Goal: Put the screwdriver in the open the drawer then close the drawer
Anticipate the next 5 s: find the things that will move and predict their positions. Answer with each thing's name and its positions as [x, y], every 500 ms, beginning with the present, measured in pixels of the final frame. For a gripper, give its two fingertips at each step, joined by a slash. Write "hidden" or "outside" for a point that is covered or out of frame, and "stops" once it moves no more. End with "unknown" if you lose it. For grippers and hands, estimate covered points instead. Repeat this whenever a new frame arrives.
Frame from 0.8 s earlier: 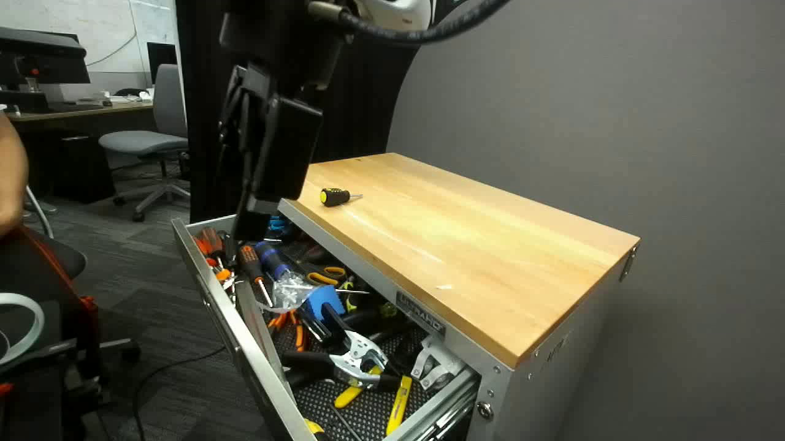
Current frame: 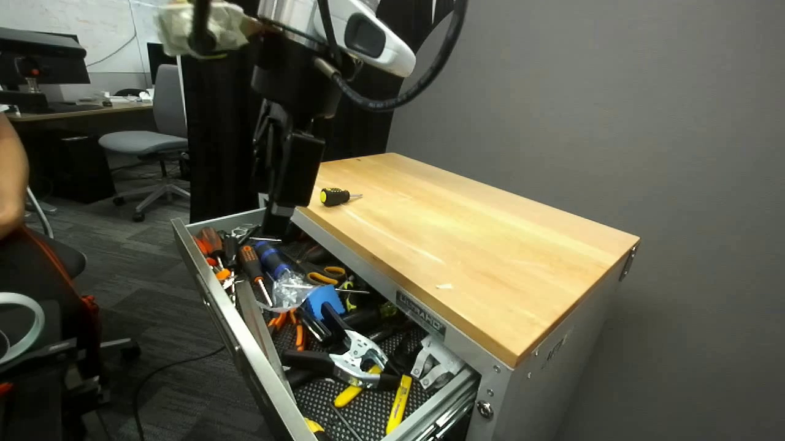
black and yellow stubby screwdriver: [337, 197] [337, 197] [337, 197] [338, 197] [341, 198] [326, 217] [298, 249] [270, 280] [270, 286] [284, 279] [298, 273]
metal tool drawer: [307, 328] [307, 328] [307, 328] [307, 328] [307, 328] [307, 328] [307, 328] [307, 328] [313, 328] [323, 327] [333, 326]
gripper: [274, 236]/[261, 197] [298, 215]/[281, 192] [323, 202]/[304, 182] [341, 207]/[322, 187] [352, 207]/[343, 198] [343, 212]/[338, 207] [289, 246]/[286, 240] [271, 270]/[266, 257] [194, 329]/[187, 298] [205, 357]/[207, 344] [249, 330]/[249, 329]

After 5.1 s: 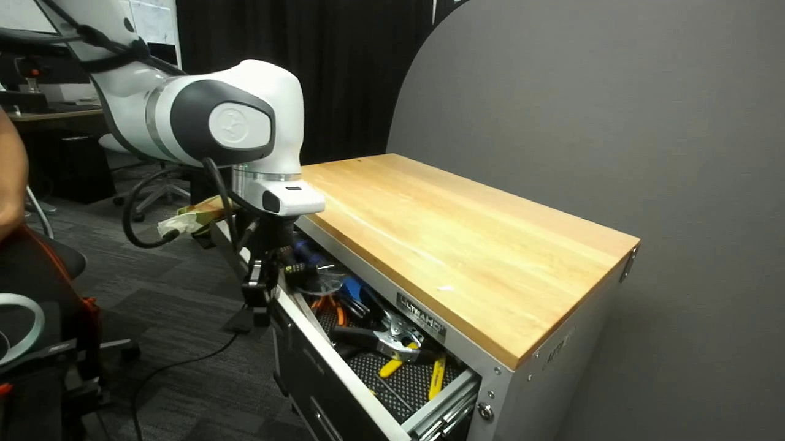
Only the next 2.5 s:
metal tool drawer: [336, 326] [348, 321] [361, 316] [367, 314] stops
gripper: [263, 326]/[264, 324] [305, 312]/[305, 310] [323, 302]/[324, 301] [325, 289]/[326, 287] [328, 269]/[329, 267] [298, 278]/[296, 264]

